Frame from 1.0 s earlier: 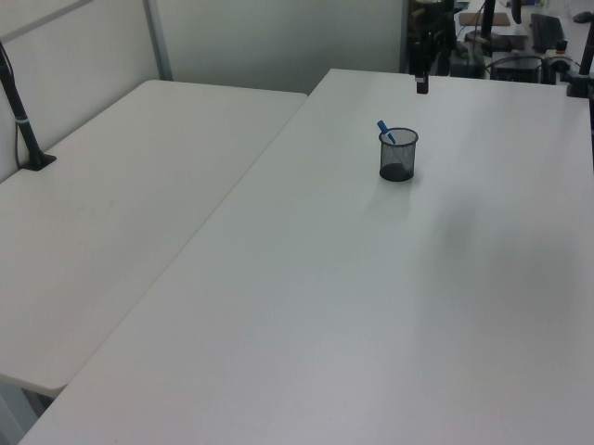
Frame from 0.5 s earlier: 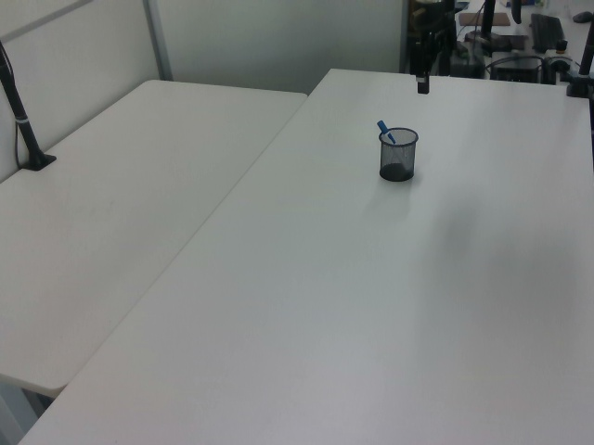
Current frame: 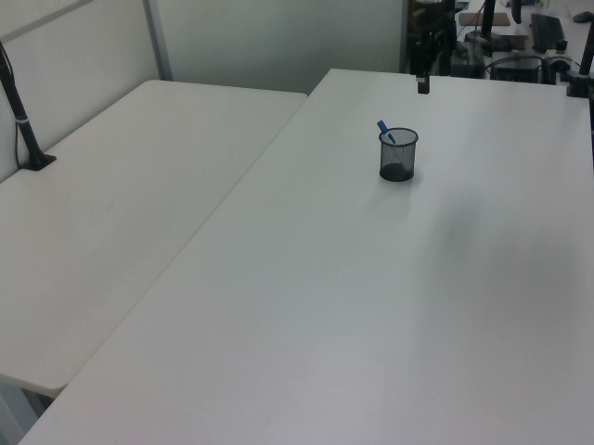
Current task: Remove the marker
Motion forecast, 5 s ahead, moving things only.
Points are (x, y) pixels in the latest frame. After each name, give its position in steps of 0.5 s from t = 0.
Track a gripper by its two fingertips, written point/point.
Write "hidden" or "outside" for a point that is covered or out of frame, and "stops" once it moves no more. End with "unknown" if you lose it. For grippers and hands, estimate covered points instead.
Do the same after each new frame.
blue and white marker: (395, 146) (395, 146) (395, 146) (395, 146) (395, 146) (395, 146) (395, 146) (395, 146) (396, 146) (397, 145) (402, 130)
gripper: (444, 77)/(424, 93) (444, 77)/(425, 93) (438, 74)/(418, 89) (421, 83)/(400, 97) (405, 96)/(384, 109) (392, 112)/(372, 124) (389, 114)/(373, 124) (391, 116)/(372, 128) (391, 124)/(378, 133) (386, 129)/(382, 132) (385, 113)/(381, 116)

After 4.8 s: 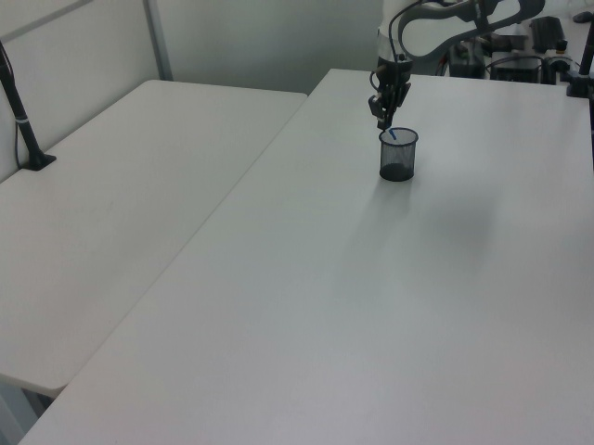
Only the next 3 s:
blue and white marker: (397, 144) (409, 105) (423, 133) (431, 188) (429, 218) stops
gripper: (386, 126)/(382, 129) (391, 73)/(387, 75) (410, 106)/(407, 108) (411, 183)/(409, 187) (413, 195)/(408, 202) (412, 179)/(401, 196) (421, 105)/(403, 122)

